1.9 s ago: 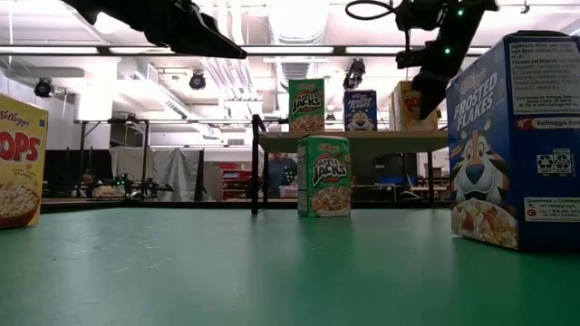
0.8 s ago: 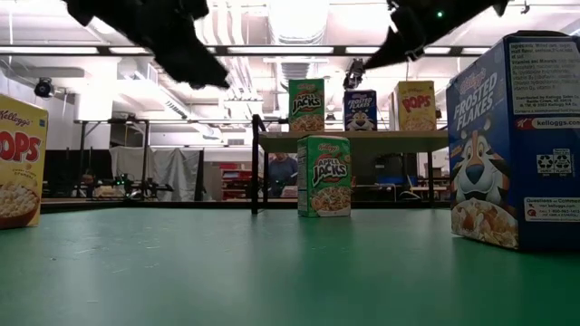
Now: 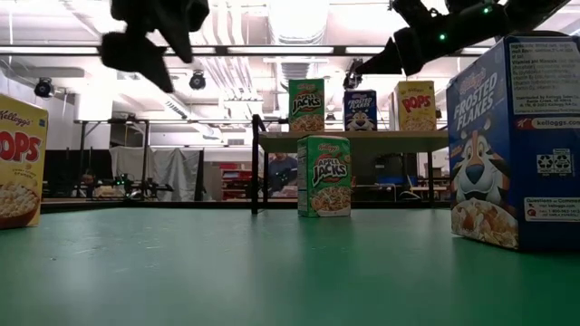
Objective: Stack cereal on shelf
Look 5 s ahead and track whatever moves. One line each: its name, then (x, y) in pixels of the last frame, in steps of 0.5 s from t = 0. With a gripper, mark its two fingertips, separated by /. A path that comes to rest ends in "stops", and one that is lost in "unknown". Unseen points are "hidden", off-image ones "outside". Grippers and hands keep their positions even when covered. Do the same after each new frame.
yellow Pops cereal box: (7, 160) (7, 160) (7, 160) (7, 160) (9, 160) (10, 160) (10, 160) (11, 160) (12, 160) (23, 153) (101, 91)
robot's left gripper: (173, 92)/(189, 64) (57, 58)/(88, 38) outside/(6, 58) outside/(2, 99) outside/(21, 103) outside/(24, 106) outside/(10, 100) outside/(6, 107) outside/(3, 121) outside/(0, 121) (84, 63)/(98, 53)
robot's right gripper: (357, 70)/(357, 70) (358, 72)/(358, 72) (359, 78)/(359, 78) (362, 86)/(362, 86) (363, 88)/(363, 88) (363, 89)/(363, 89) (363, 88)/(363, 88) (364, 91)/(364, 91) (365, 93)/(365, 93) (368, 100)/(368, 100) (369, 102)/(369, 102)

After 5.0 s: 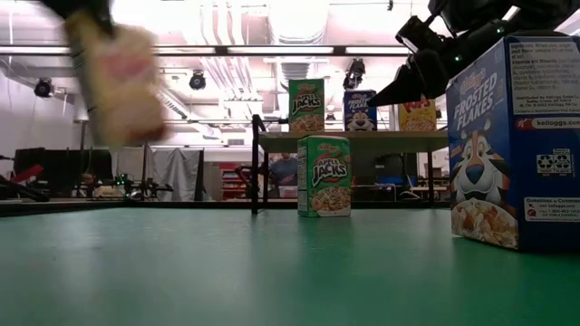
yellow Pops cereal box: (116, 80) (244, 24) (341, 2) (367, 40) (383, 79) (392, 96) (394, 98) (400, 101) stops
robot's left gripper: (99, 53)/(112, 42) outside outside (353, 17)/(360, 11) (372, 57)/(380, 55) (384, 73)/(393, 72) (380, 79)/(391, 77) (371, 74)/(384, 71) (356, 34)/(368, 30) (341, 31)/(351, 26) outside
robot's right gripper: (369, 102)/(369, 102) (381, 99)/(381, 99) (407, 36)/(407, 36) (439, 12)/(438, 12) (462, 4)/(461, 5) (463, 9)/(462, 9) (461, 6)/(460, 6) (455, 8)/(454, 8) (415, 35)/(415, 35) (409, 33)/(409, 33) (397, 17)/(397, 17)

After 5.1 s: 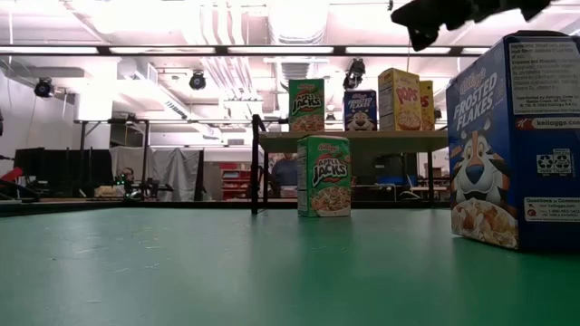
robot's left gripper: outside outside (228, 7)/outside (228, 9)/outside (229, 10)/outside (229, 11)/outside (229, 11)/outside (229, 16)/outside (228, 20)/(233, 4) stops
robot's right gripper: (393, 17)/(393, 17) (375, 26)/(375, 26) (396, 56)/(396, 56) (398, 64)/(398, 64) (388, 65)/(388, 66) (396, 70)/(392, 70) (387, 35)/(383, 39) (392, 54)/(388, 56) (397, 59)/(389, 64) (397, 74)/(387, 79) (396, 80)/(386, 86)

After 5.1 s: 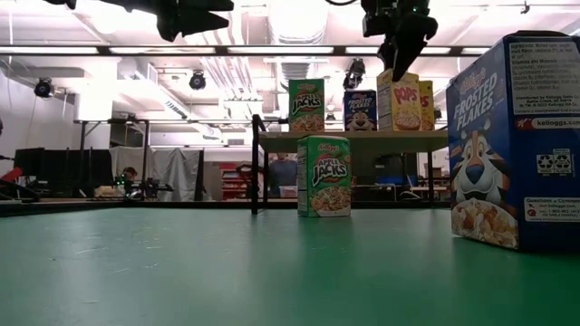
yellow Pops cereal box: (399, 101) (402, 101) (403, 101) (404, 101) (406, 100) (416, 93) (422, 93) (420, 97) (425, 99) (430, 100) (430, 100)
robot's right gripper: (395, 80)/(387, 86) (402, 80)/(399, 87) (410, 80)/(408, 85) (410, 80)/(408, 84) (412, 80)/(409, 84) (421, 73)/(418, 76) (419, 67)/(416, 70) (418, 78)/(415, 81) (423, 79)/(419, 81) (425, 73)/(423, 75) (412, 57)/(416, 62)

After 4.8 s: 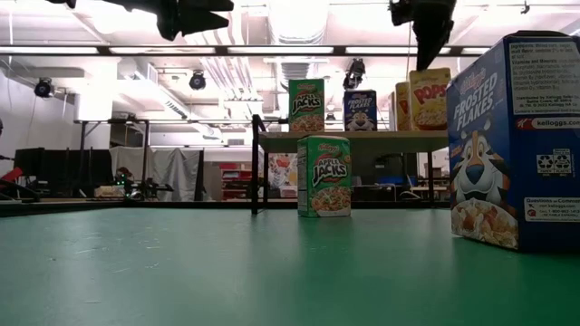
robot's left gripper: (228, 22)/(232, 7) (228, 21)/(232, 9) outside outside stops
robot's right gripper: (419, 69)/(420, 72) (422, 47)/(430, 52) (449, 54)/(450, 54) (467, 67)/(467, 67) (448, 78)/(448, 78) (439, 77)/(439, 77) (434, 71)/(434, 71) (404, 57)/(404, 57) (390, 79)/(391, 79) (400, 80)/(400, 80) (400, 79)/(401, 79)

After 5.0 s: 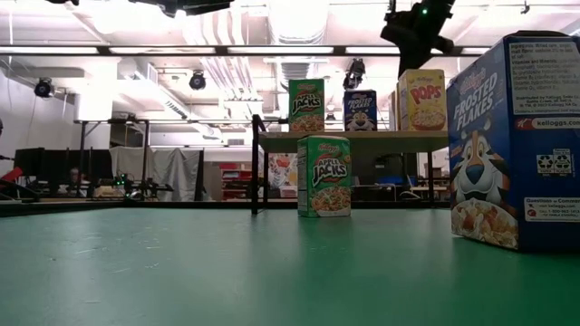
robot's left gripper: (229, 3)/outside (229, 3)/outside (229, 3)/outside (229, 3)/outside (229, 3)/outside (229, 3)/outside (229, 3)/outside (229, 3)/outside (229, 3)/outside (230, 16)/(234, 5) (260, 37)/(260, 20)
robot's right gripper: (400, 79)/(401, 79) (400, 78)/(400, 78) (417, 64)/(417, 64) (427, 70)/(427, 70) (428, 77)/(428, 77) (427, 76)/(427, 76) (426, 79)/(426, 79) (427, 77)/(427, 77) (405, 48)/(406, 48) (386, 43)/(386, 44) (388, 35)/(388, 35)

